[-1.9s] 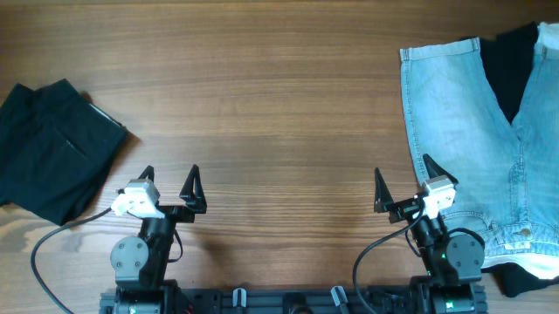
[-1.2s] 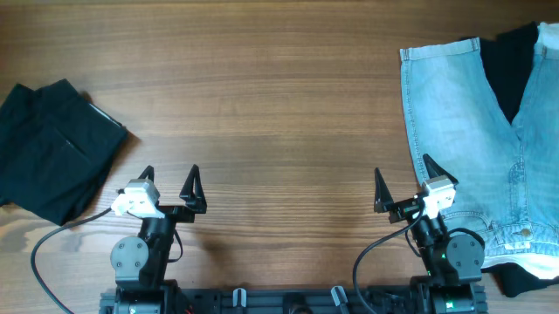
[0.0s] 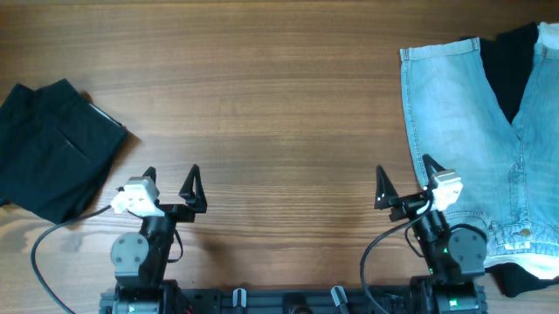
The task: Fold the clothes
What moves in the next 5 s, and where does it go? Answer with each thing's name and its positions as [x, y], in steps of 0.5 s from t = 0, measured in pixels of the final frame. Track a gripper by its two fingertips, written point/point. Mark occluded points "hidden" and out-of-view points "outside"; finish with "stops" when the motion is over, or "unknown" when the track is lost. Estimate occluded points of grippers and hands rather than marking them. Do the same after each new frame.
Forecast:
light blue denim shorts: [500, 155] [500, 155] [500, 155] [500, 155] [426, 142] [390, 110] [365, 97] [356, 102] [354, 103] [324, 98] [263, 86]
white garment: [511, 166] [511, 166] [511, 166] [511, 166] [450, 153] [420, 146] [415, 146] stops
large loose black garment: [515, 155] [515, 155] [515, 155] [515, 155] [421, 125] [395, 114] [390, 110] stops
robot's left gripper: [152, 169]/[193, 167] [147, 150]/[189, 139] [152, 146]/[193, 132] [152, 146]/[193, 132] [151, 143]/[192, 129] [151, 142]/[192, 128] [151, 142]/[192, 128] [231, 114]/[270, 118] [276, 102]/[309, 113] [241, 71]/[241, 71] [136, 56]/[160, 51]
robot's right gripper: [379, 165]/[423, 156] [382, 133]/[427, 128] [389, 119]/[427, 118] [416, 119]/[417, 119] [333, 59]/[336, 59] outside [275, 36]/[314, 31] [375, 113]/[416, 124] stops

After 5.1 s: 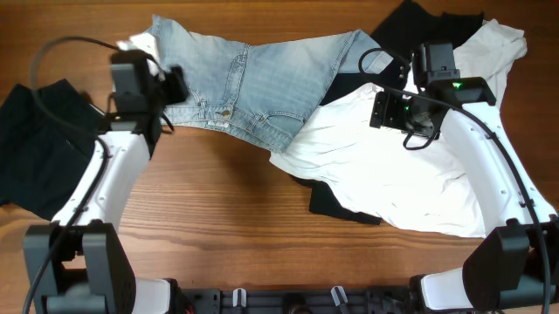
light blue denim shorts: [250, 83] [250, 83] [238, 91] [227, 99] [215, 106] [218, 115] [220, 124] [227, 132] [248, 138] [266, 145] [269, 147]
white garment: [415, 146] [415, 146] [416, 145] [417, 144] [418, 144] [451, 139] [485, 133] [511, 129] stops
large loose black garment: [390, 110] [390, 110] [390, 110] [390, 110] [390, 110] [422, 112] [453, 114] [479, 115] stops
robot's left gripper: [166, 80]/[189, 76] [253, 147]/[284, 139] [260, 143]/[260, 143] [161, 157]/[161, 157] [160, 156]/[161, 156] [161, 159]/[161, 159] [165, 193]/[165, 193] [163, 191]/[165, 190] [164, 185]/[164, 185] [160, 175]/[165, 171] [163, 102]/[182, 90]
robot's right gripper: [373, 117]/[409, 125] [361, 117]/[396, 122] [362, 117]/[397, 122] [331, 133]/[349, 130] [329, 153]/[346, 152] [474, 163]/[497, 179] [435, 93]/[468, 107] [345, 127]/[375, 134] [385, 155]/[386, 155] [417, 163]/[441, 173] [351, 97]/[384, 97]

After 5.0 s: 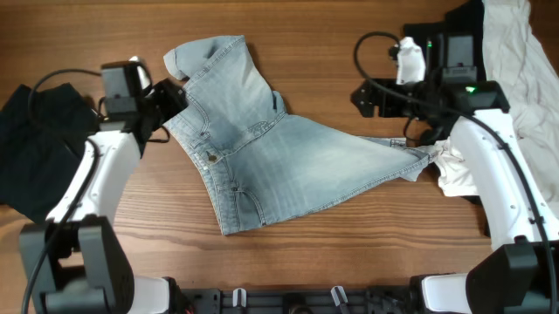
light blue denim shorts: [269, 147] [269, 147] [273, 167] [273, 174] [281, 175] [310, 162] [325, 155] [327, 149] [287, 125] [260, 110] [260, 110]
robot's left gripper: [163, 102]/[182, 90] [174, 109]/[196, 99] [190, 171]/[190, 171] [189, 216]/[189, 216] [190, 214]/[191, 214] [212, 151]/[212, 151] [213, 160]/[222, 154] [237, 139]/[249, 133] [182, 60]/[188, 55] [169, 144]/[202, 122] [196, 154]/[227, 139]
robot's right gripper: [351, 97]/[384, 97] [333, 102]/[366, 97] [329, 105]/[361, 102] [278, 119]/[307, 105] [261, 124]/[262, 124] [348, 76]/[351, 77] [370, 98]/[402, 106] [386, 106]/[420, 115] [378, 92]/[416, 103] [344, 80]/[376, 84] [304, 66]/[326, 72]

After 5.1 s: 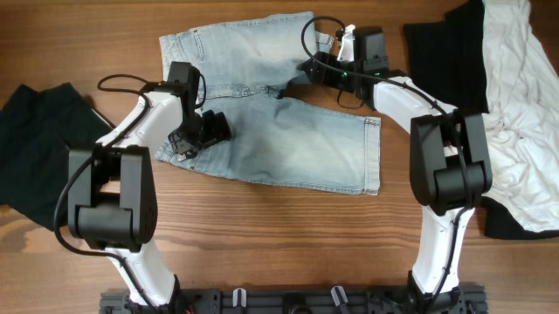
light blue denim shorts: [260, 110] [266, 111] [273, 113] [277, 121] [277, 121] [282, 120] [286, 119] [286, 119] [286, 119] [283, 124] [279, 130]
robot's left gripper: [196, 154]/[227, 139] [196, 154]/[227, 139] [196, 154]/[227, 139] [197, 154]/[229, 139] [197, 154]/[229, 139] [197, 154]/[229, 139] [196, 153]/[230, 137] [166, 163]/[202, 141] [169, 157]/[186, 145] [179, 170]/[180, 169] [181, 185]/[181, 184]
robot's right gripper: [305, 65]/[323, 71] [310, 59]/[326, 67] [338, 59]/[338, 59] [367, 59]/[387, 69] [355, 61]/[366, 68] [400, 38]/[411, 45] [387, 117]/[407, 126] [380, 155]/[403, 167] [349, 191]/[367, 211] [344, 211]/[359, 233] [366, 213]/[374, 226]

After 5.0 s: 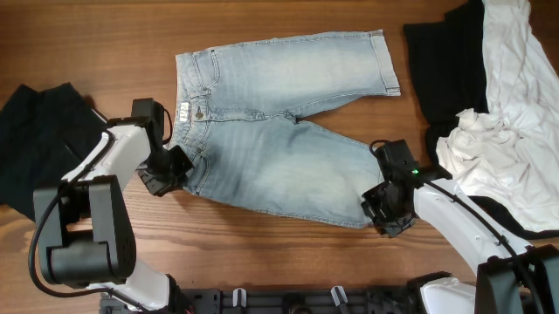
light blue denim shorts: [279, 130] [276, 128] [273, 126] [269, 126] [262, 131] [270, 138] [278, 146] [284, 149] stops
robot's left gripper: [181, 185]/[182, 185] [177, 186]/[178, 186] [167, 180]/[167, 179] [174, 138]/[174, 138] [156, 125]/[160, 117] [152, 150]/[156, 143] [176, 163]/[182, 156] [181, 171]/[186, 166] [180, 171]/[186, 166] [180, 171]/[184, 168] [234, 115]/[241, 114]
robot's right gripper: [367, 214]/[374, 224] [383, 209]/[384, 211] [423, 124]/[425, 125] [377, 77]/[380, 78] [318, 56]/[338, 59] [349, 91]/[371, 95] [377, 134]/[378, 134] [397, 100]/[419, 109] [367, 98]/[367, 98] [364, 84]/[375, 92] [373, 128]/[384, 133]

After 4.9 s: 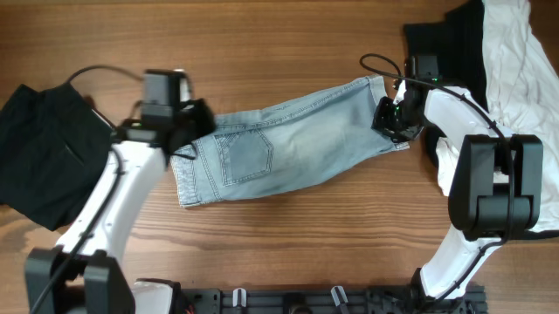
light blue denim shorts: [286, 147] [286, 145] [286, 143] [288, 142] [289, 141] [276, 140] [267, 137] [271, 137] [274, 138] [296, 146] [296, 146]
robot's left gripper: [202, 118]/[212, 114] [283, 134]/[286, 135] [252, 94]/[255, 95] [172, 135]/[192, 127] [179, 182]/[200, 164] [182, 139]/[183, 139] [176, 101]/[177, 101] [176, 95]/[177, 94] [248, 105]/[250, 105] [281, 109]/[306, 108] [225, 109]/[253, 101]
robot's right gripper: [373, 127]/[384, 132] [372, 129]/[386, 135] [372, 130]/[386, 136] [372, 128]/[391, 135] [380, 118]/[400, 125] [339, 131]/[342, 131] [243, 173]/[247, 172] [312, 123]/[323, 123] [339, 165]/[352, 167] [356, 161]/[373, 164] [353, 120]/[373, 123]

